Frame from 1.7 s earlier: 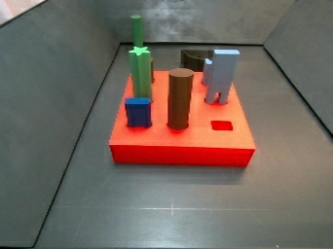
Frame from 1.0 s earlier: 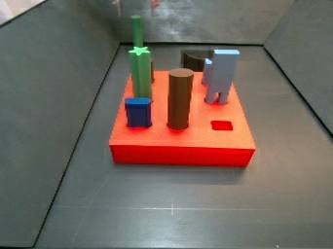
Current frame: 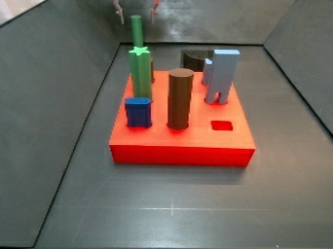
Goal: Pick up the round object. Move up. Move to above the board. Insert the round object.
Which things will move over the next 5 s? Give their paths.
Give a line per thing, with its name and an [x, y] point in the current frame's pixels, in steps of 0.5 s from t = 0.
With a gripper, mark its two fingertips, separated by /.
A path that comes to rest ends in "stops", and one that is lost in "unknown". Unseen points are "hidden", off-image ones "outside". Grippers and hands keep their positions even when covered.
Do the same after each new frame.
green round peg: [138, 36] [137, 36] [136, 36] [136, 34] [136, 25] [138, 10] [142, 1] hidden hidden hidden hidden
gripper: [152, 23]/[126, 24] [144, 27]/[133, 27] [141, 27]/[130, 27] [142, 27]/[131, 27] [142, 17]/[131, 18] [144, 4]/[132, 5] outside outside outside outside outside

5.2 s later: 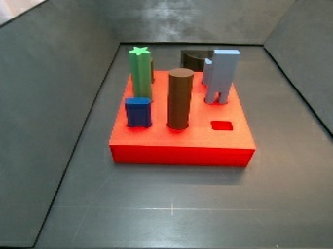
green round peg: hidden hidden hidden hidden [182, 11] [182, 37] [181, 64] [180, 75] [181, 74] [180, 75] [178, 76]
gripper: outside outside outside outside [211, 3]/[186, 2] [210, 51]/[188, 49] [200, 68]/[181, 63] [189, 73]/[170, 68] [200, 64]/[182, 59] [191, 71]/[173, 65] [187, 75]/[169, 69]

